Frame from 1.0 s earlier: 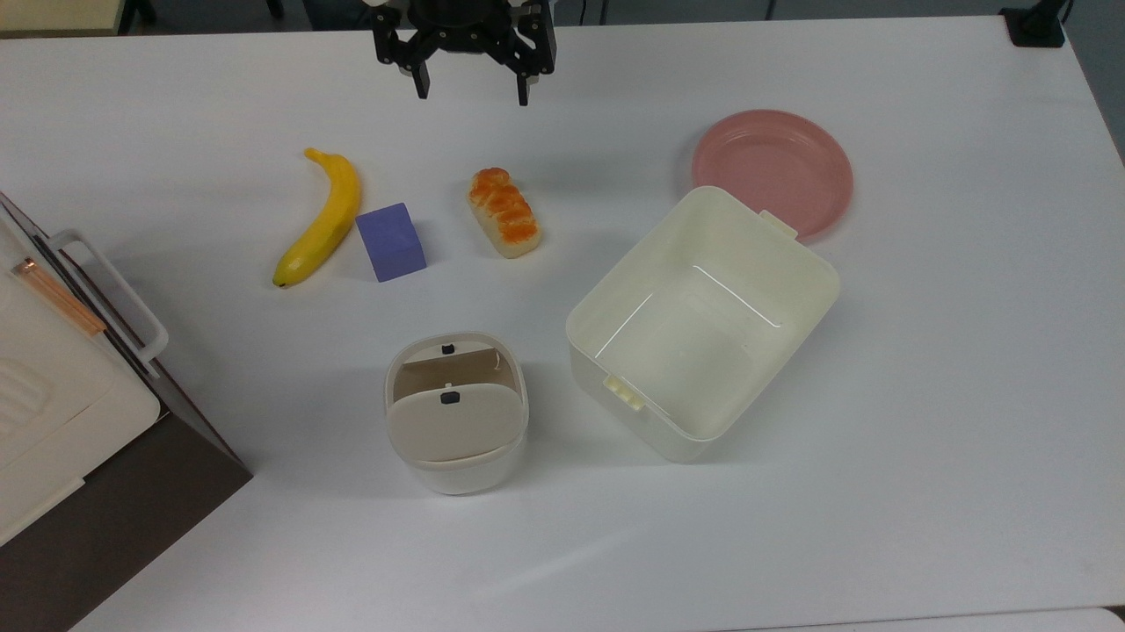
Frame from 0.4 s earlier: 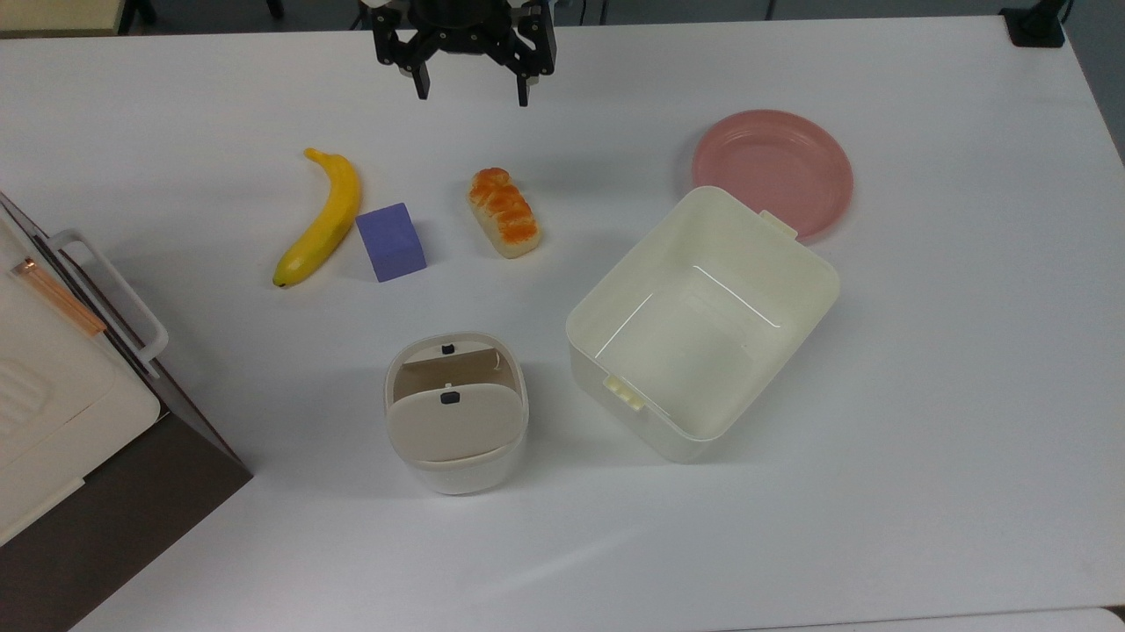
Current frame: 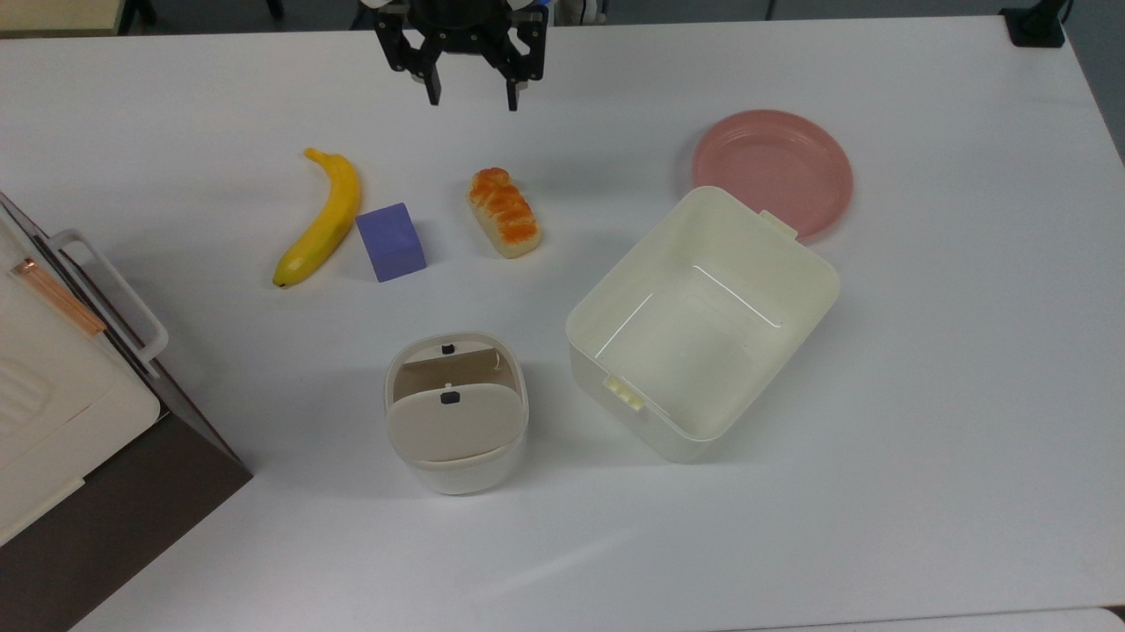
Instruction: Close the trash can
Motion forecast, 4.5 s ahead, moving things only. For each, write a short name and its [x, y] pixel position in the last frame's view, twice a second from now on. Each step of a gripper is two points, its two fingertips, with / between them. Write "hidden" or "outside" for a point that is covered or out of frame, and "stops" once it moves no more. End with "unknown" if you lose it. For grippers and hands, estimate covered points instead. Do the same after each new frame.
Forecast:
white trash can lid: [455, 423] [455, 423] [455, 423] [455, 423] [455, 418] [455, 405] [455, 397] stops
gripper: [442, 101]/[513, 105] [474, 155]/[476, 155] [433, 277]/[434, 277] [427, 402]/[428, 403] [440, 423]/[442, 423] [448, 378]/[449, 378] [457, 374]/[458, 374] [458, 355]/[459, 355] [468, 212]/[497, 212] [416, 79]/[510, 81]

